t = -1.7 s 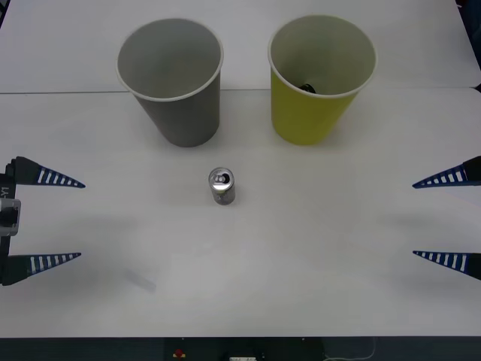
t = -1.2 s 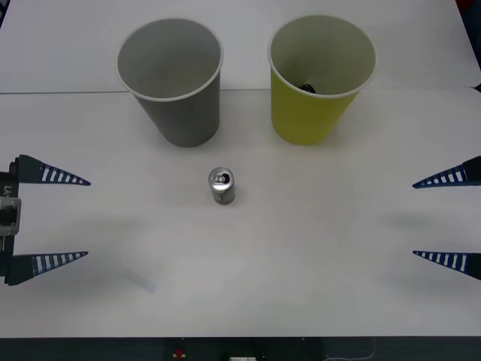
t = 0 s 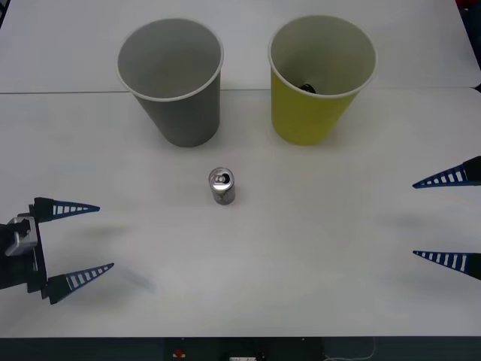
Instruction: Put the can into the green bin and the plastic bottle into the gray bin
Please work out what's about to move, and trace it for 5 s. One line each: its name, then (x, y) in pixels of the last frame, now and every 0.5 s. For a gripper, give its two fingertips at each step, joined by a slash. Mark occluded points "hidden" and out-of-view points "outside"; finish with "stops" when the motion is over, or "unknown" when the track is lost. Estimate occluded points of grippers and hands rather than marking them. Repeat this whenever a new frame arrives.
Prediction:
silver and black drink can: (222, 186) (222, 186) (222, 186) (222, 186) (222, 186) (222, 186) (222, 186) (222, 187) (215, 190) (193, 193) (183, 183)
robot's left gripper: (111, 262)/(99, 210) (152, 238)/(130, 196) (181, 221)/(154, 188) (204, 213)/(175, 182) (227, 204)/(198, 175) (244, 195)/(214, 166) (247, 194)/(220, 167) (237, 183)/(232, 178) (230, 184)/(228, 182) (208, 190)/(206, 187) (199, 182)/(197, 180)

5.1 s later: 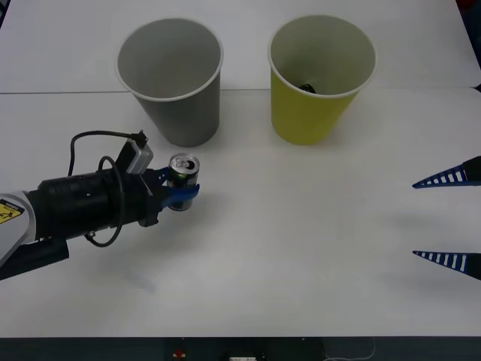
silver and black drink can: (182, 182) (201, 144) (221, 106) (257, 63) (305, 36) (323, 33) (317, 72) (309, 84) stops
robot's left gripper: (199, 180)/(197, 177) (208, 158)/(206, 155) (231, 115)/(228, 112) (271, 65)/(269, 63) (317, 40)/(314, 37) (336, 37)/(334, 35) (347, 51)/(323, 23) (333, 66)/(301, 21) (294, 90)/(265, 40) (241, 124)/(218, 69) (187, 165)/(174, 105)

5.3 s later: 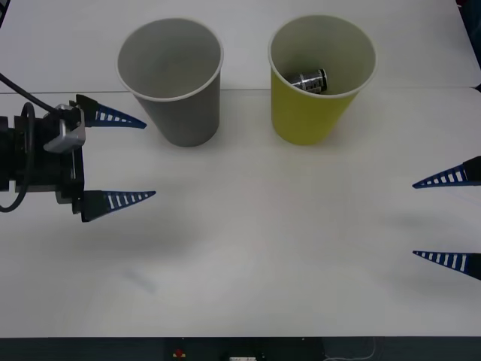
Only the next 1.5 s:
robot's left gripper: (155, 191)/(147, 129) (109, 228)/(110, 164) (84, 244)/(90, 180) (81, 246)/(88, 182)

